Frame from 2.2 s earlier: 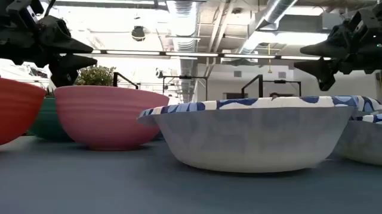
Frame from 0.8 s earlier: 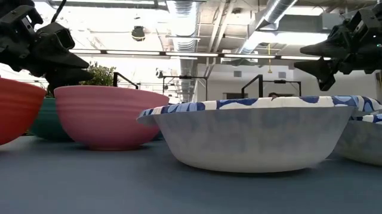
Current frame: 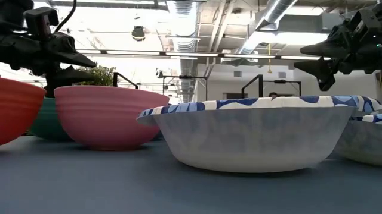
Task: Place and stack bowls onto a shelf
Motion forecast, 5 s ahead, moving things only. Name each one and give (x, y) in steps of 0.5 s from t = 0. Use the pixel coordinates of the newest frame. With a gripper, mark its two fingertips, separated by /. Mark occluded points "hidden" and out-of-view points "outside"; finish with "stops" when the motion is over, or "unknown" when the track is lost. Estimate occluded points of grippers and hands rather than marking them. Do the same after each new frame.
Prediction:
blue-patterned paper bowl: hidden hidden hidden hidden hidden hidden hidden hidden hidden (264, 20) (214, 40)
robot's left gripper: (98, 76)/(97, 66) (101, 8)/outside outside outside outside outside outside outside outside outside outside
robot's right gripper: (299, 54)/(293, 68) (299, 54)/(293, 68) (298, 42)/(292, 57) (295, 31)/(291, 50) (296, 12)/(297, 28) (307, 67)/(317, 71) (316, 118)/(325, 118) (324, 133)/(330, 133) (325, 111)/(325, 111) (271, 20)/(271, 20) (216, 42)/(216, 42)

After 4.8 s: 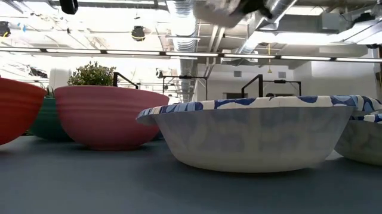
blue-patterned paper bowl: (253, 134) (253, 134) (253, 134) (253, 134) (253, 134) (253, 134) (253, 134) (253, 134) (254, 135) (258, 138) (260, 139)
blue-patterned paper bowl: (218, 11) (207, 84) (224, 102) hidden hidden hidden hidden hidden hidden hidden hidden
blue-patterned paper bowl: (375, 140) (375, 140) (375, 140) (375, 140) (375, 140) (375, 140) (375, 140) (375, 140) (369, 129) (340, 75) (294, 52)
robot's left gripper: outside outside outside outside outside outside outside (106, 0)/outside stops
robot's right gripper: (231, 20)/(231, 20) (217, 79)/(217, 79) (231, 96)/(231, 96) (228, 101)/(230, 101) (232, 66)/(237, 70) (286, 30)/(292, 38) (359, 84)/(368, 91) outside outside outside (288, 26)/(288, 26)

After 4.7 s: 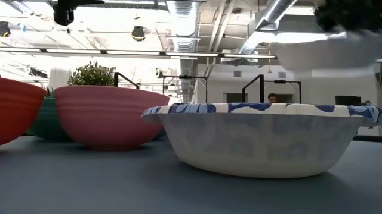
blue-patterned paper bowl: (260, 139) (260, 139) (260, 139) (260, 139) (260, 139) (260, 139) (260, 139) (260, 139) (260, 139) (264, 134) (278, 118)
blue-patterned paper bowl: (328, 53) (271, 51) (217, 51) (214, 73) hidden hidden hidden hidden hidden hidden hidden
robot's left gripper: (106, 1)/outside (106, 1)/outside (105, 3)/outside (105, 4)/outside (105, 4)/outside (105, 4)/outside (105, 4)/outside (105, 4)/outside (104, 8)/outside stops
robot's right gripper: (348, 56)/(348, 57) (264, 24)/(264, 24) (227, 51)/(227, 51) (224, 85)/(224, 85) (229, 92)/(229, 92) (229, 90)/(231, 91) (231, 48)/(237, 53) (268, 39)/(278, 43) (249, 92)/(265, 101) (256, 126)/(272, 132) (265, 118)/(266, 118)

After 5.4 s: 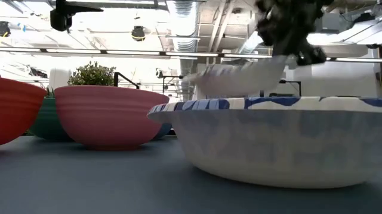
blue-patterned paper bowl: (238, 78) (225, 29) (217, 48) (215, 79) (220, 92) (222, 92) (223, 94) hidden hidden hidden hidden
robot's right gripper: (271, 66)/(271, 66) (249, 17)/(249, 17) (235, 43)/(235, 43) (229, 74)/(230, 74) (236, 80)/(236, 80) (239, 81)/(239, 81) (238, 80)/(239, 81) (236, 80)/(238, 83) (221, 53)/(222, 61) (219, 21)/(213, 33) (227, 38)/(219, 50)

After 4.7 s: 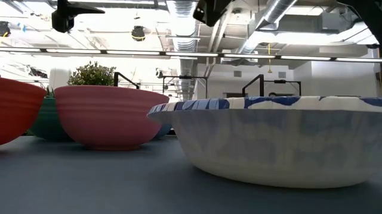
blue-patterned paper bowl: (282, 141) (282, 141) (282, 141) (282, 141) (278, 140) (284, 131) (291, 116) (266, 109) (241, 103) (226, 100) (226, 104)
robot's left gripper: (106, 11)/outside (103, 14)/outside (101, 18)/outside (102, 17)/outside (100, 21)/outside (99, 23)/(102, 0) (100, 23)/(102, 0) (101, 25)/(104, 4) (101, 27)/(106, 7) stops
robot's right gripper: (218, 16)/(210, 29) (225, 45)/(215, 57) (219, 79)/(209, 89) (213, 109)/(204, 117) (220, 118)/(211, 124) (222, 123)/(222, 123) (239, 60)/(239, 61) (226, 52)/(226, 52) (226, 74)/(226, 74) (230, 93)/(230, 93) (229, 93)/(230, 93)

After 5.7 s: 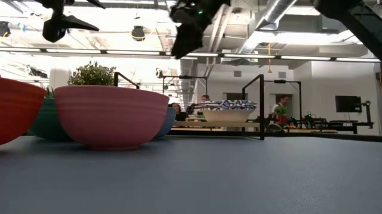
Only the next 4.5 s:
blue plastic bowl: (145, 122) (145, 122) (145, 122) (155, 121) (154, 101) (154, 93) (159, 96) (164, 101) (168, 104) (171, 105)
robot's left gripper: (100, 29)/(106, 10) (100, 30)/(105, 11) (99, 32)/(104, 13) (98, 34)/(104, 15) (98, 33)/(104, 15) (98, 34)/(104, 15) (97, 34)/(103, 15) (97, 36)/(103, 17) stops
robot's right gripper: (172, 56)/(177, 60) (160, 100)/(165, 102) (160, 111)/(164, 113) (165, 112)/(165, 113) (168, 92)/(168, 92) (169, 84)/(169, 84) (178, 92)/(178, 92) (177, 91)/(178, 91) (179, 92)/(181, 93) (176, 83)/(179, 85)

